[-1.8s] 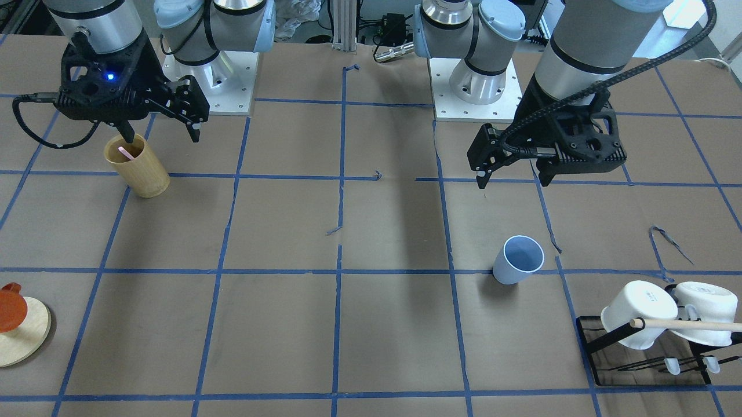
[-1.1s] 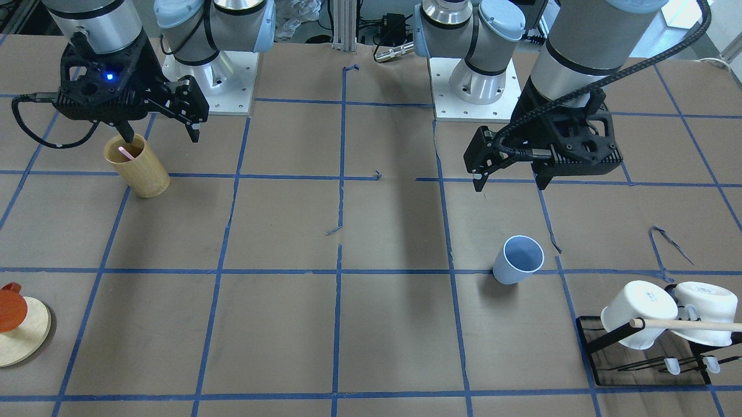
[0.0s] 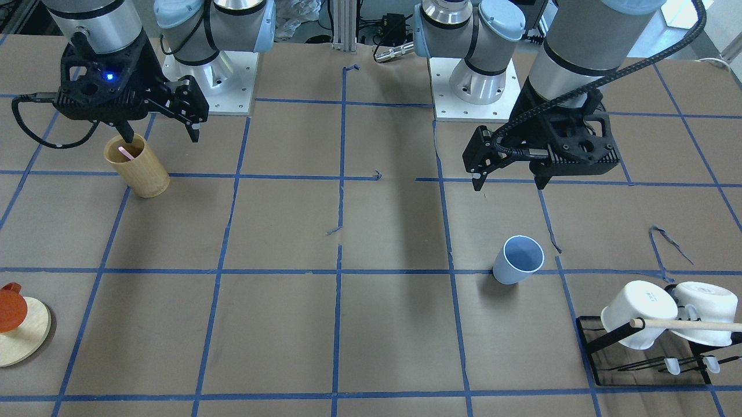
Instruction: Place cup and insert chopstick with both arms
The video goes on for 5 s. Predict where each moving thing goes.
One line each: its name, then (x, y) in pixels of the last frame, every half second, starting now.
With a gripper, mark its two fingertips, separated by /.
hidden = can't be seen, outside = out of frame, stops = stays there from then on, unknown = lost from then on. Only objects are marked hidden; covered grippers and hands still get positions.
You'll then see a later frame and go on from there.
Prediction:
light blue cup: (518, 259) (518, 259) (518, 259) (518, 259) (518, 259) (518, 259) (517, 258) (497, 256) (419, 252) (342, 248) (324, 248)
robot's left gripper: (535, 185)/(478, 187) (535, 186)/(478, 188) (545, 192)/(488, 191) (579, 233)/(530, 232) (563, 250)/(518, 249) (559, 254)/(521, 254) (537, 259)/(527, 259) (516, 259)/(514, 259) (437, 249)/(435, 249) (354, 244)/(352, 245) (339, 239)/(337, 239)
robot's right gripper: (194, 138)/(134, 138) (194, 138)/(134, 138) (195, 138)/(135, 138) (195, 139)/(136, 139) (195, 139)/(135, 139) (193, 140)/(133, 139) (166, 143)/(106, 141) (149, 145)/(89, 144) (139, 150)/(83, 145) (152, 152)/(100, 146) (152, 150)/(104, 144)

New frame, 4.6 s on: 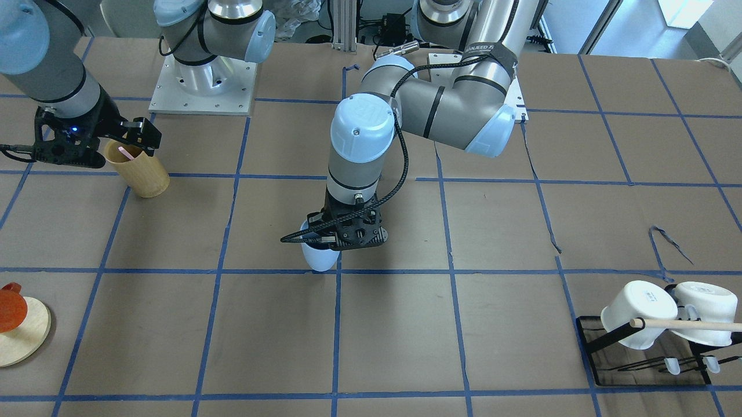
light blue cup: (320, 247) (326, 249) (332, 251) (336, 253) stops
pink chopstick: (136, 163) (136, 163) (136, 163) (136, 163) (136, 163) (136, 163) (137, 162) (138, 160) (139, 159) (135, 157) (122, 150)
tan bamboo holder: (137, 166) (137, 166) (137, 166) (137, 166) (137, 166) (137, 166) (143, 164) (150, 162) (157, 160) (155, 158) (146, 152)
robot's left gripper: (342, 242)/(340, 242) (344, 241)/(342, 242) (354, 248)/(352, 248) (355, 250)/(350, 251) (370, 255)/(328, 258) (461, 252)/(403, 250) (519, 219)/(457, 214) (535, 191)/(472, 187) stops
robot's right gripper: (151, 151)/(100, 145) (153, 150)/(106, 143) (150, 151)/(115, 145) (142, 152)/(114, 147) (141, 153)/(119, 149) (138, 153)/(122, 150) (135, 153)/(125, 151) (131, 152)/(126, 151) (114, 150)/(109, 149) (98, 146)/(92, 144) (94, 140)/(88, 139)

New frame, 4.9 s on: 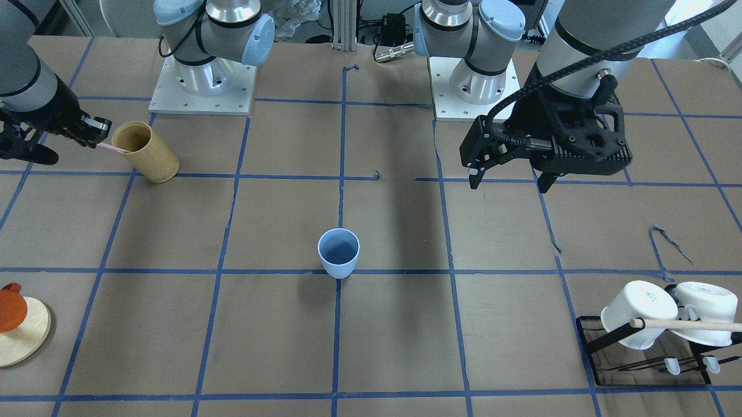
pink chopstick: (124, 152) (114, 143) (104, 134) (139, 146) (224, 180) (310, 214) (322, 219) (329, 222) (325, 229) (320, 236) (316, 244)
robot's right gripper: (94, 142)/(88, 141) (84, 125)/(78, 124) (68, 110)/(62, 109) (72, 118)/(65, 117) (184, 169)/(177, 168) (309, 192)/(302, 192) (325, 197)/(319, 196) (324, 197)/(318, 197) (324, 198)/(318, 197) (326, 201)/(315, 200) (335, 198)/(285, 192)

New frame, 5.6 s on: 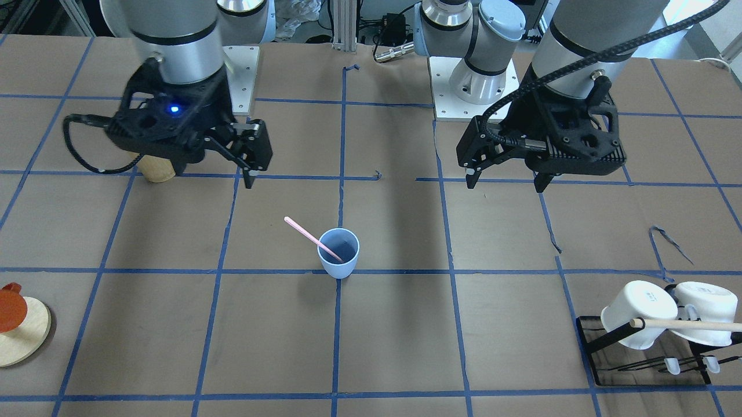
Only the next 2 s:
robot's right gripper: (253, 183)/(191, 171) (176, 164)/(115, 147) (173, 154)/(111, 144) (178, 135)/(117, 131) (179, 130)/(117, 127)

